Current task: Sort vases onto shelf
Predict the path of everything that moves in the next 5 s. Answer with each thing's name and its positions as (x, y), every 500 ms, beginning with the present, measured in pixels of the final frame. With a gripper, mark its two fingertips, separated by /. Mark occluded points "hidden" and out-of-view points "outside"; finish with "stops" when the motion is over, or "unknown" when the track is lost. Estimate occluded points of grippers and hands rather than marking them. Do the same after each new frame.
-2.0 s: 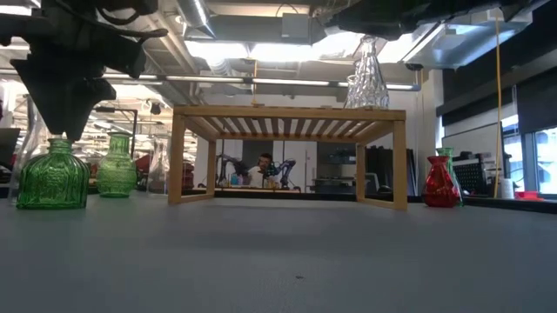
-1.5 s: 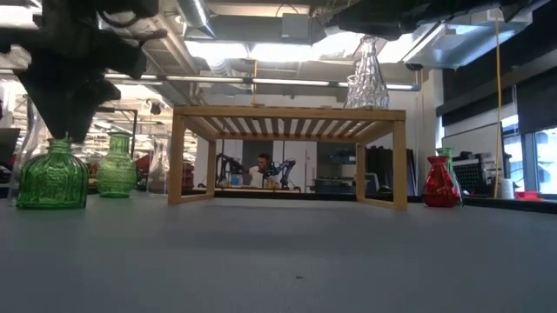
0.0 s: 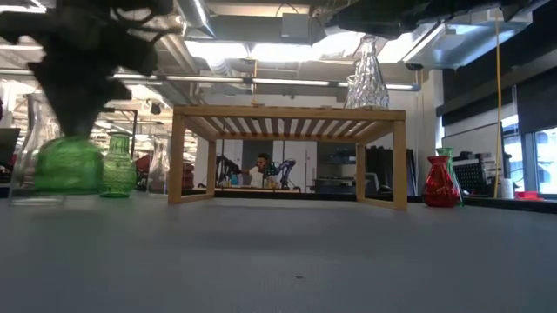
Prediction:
short green glass bottle vase: (70, 161) (159, 153) (228, 170) (232, 178) (233, 182) (233, 182) (233, 182) (233, 182) (231, 182) (226, 166) (250, 98)
robot's left gripper: (85, 141)/(75, 137) (173, 116)/(167, 111) (230, 151)/(227, 148) (242, 160)/(239, 158) (245, 158)/(238, 154) (248, 103)/(244, 92) (238, 118)/(231, 106) (248, 160)/(243, 155) (247, 163)/(242, 160) (243, 154)/(240, 151) (265, 76)/(263, 69)

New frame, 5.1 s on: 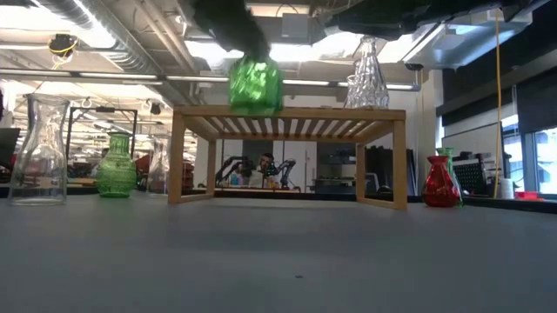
short green glass bottle vase: (256, 83) (283, 38) (286, 50) (299, 70) (312, 90) (319, 99) (319, 111) stops
robot's left gripper: (273, 59)/(271, 52) (293, 16)/(294, 11) (288, 35)/(290, 31) (301, 60)/(304, 57) (319, 78)/(322, 76) (325, 80)/(328, 78) (325, 96)/(328, 95) (325, 97)/(328, 95) (325, 99)/(329, 97) (315, 85)/(319, 83) (299, 110)/(303, 109)
robot's right gripper: (339, 20)/(339, 28) (339, 22)/(339, 29) outside outside outside outside outside outside outside outside outside

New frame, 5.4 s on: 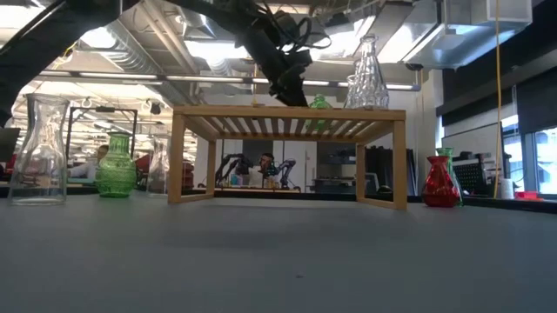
robot's left gripper: (305, 112)/(309, 111) (307, 121)/(312, 120) (300, 111)/(305, 111) (253, 65)/(257, 64) (196, 46)/(202, 45) (148, 68)/(155, 68) (138, 99)/(146, 102) (137, 104)/(151, 107) (137, 114)/(154, 118) (122, 124)/(138, 130) (110, 142)/(126, 148)

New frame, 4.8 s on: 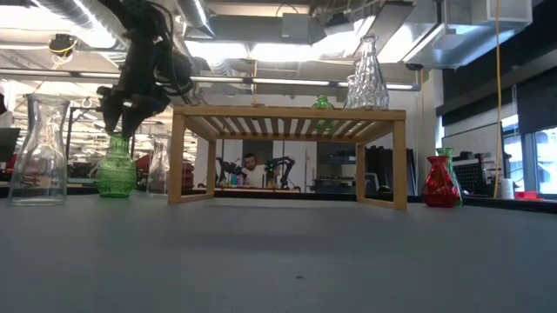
tall green textured vase: (117, 167) (117, 167) (117, 166) (129, 133) (135, 91) (150, 73) (187, 103) (224, 134) (248, 123) (243, 141) (236, 157)
robot's left gripper: (111, 136)/(127, 142) (112, 146)/(127, 152) (117, 145)/(126, 149) (123, 112)/(133, 115) (135, 71)/(144, 68) (128, 42)/(131, 28) (190, 81)/(189, 66) (218, 100)/(221, 88) (236, 99)/(241, 87) (228, 114)/(231, 105) (229, 133)/(231, 127)

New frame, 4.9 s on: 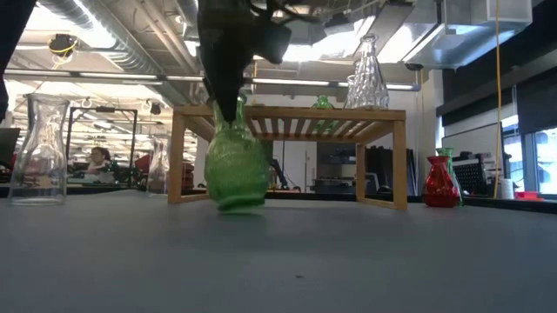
tall green textured vase: (236, 156) (239, 158) (241, 158) (241, 158) (241, 158) (241, 158) (241, 158) (241, 158) (243, 147) (260, 88) (291, 28)
robot's left gripper: (230, 129)/(232, 122) (236, 135)/(239, 128) (229, 102)/(227, 90) (236, 63)/(235, 43) (249, 57)/(248, 28) (247, 77)/(250, 50) (249, 111)/(254, 96) (253, 122)/(257, 109) (253, 120)/(256, 111) (272, 40)/(276, 22) outside

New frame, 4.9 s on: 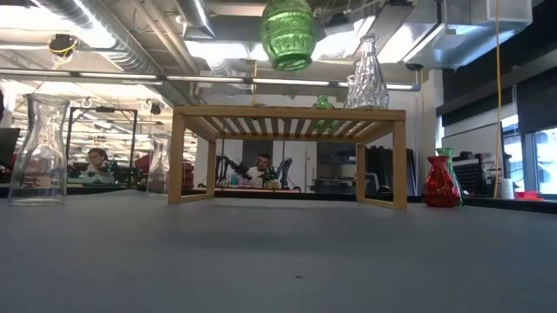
tall green textured vase: (289, 23) (297, 50) (305, 73) (314, 75) (319, 84) (321, 87) (324, 89) stops
robot's left gripper: outside (294, 7)/outside (309, 51)/(316, 44) (315, 50)/(322, 42) (318, 61)/(325, 55) (323, 65)/(330, 57) (326, 70)/(333, 62) (326, 70)/(334, 63) (330, 77)/(338, 70) (329, 77)/(339, 69) (328, 79)/(337, 73)
robot's right gripper: outside outside outside outside outside outside/(369, 0) stops

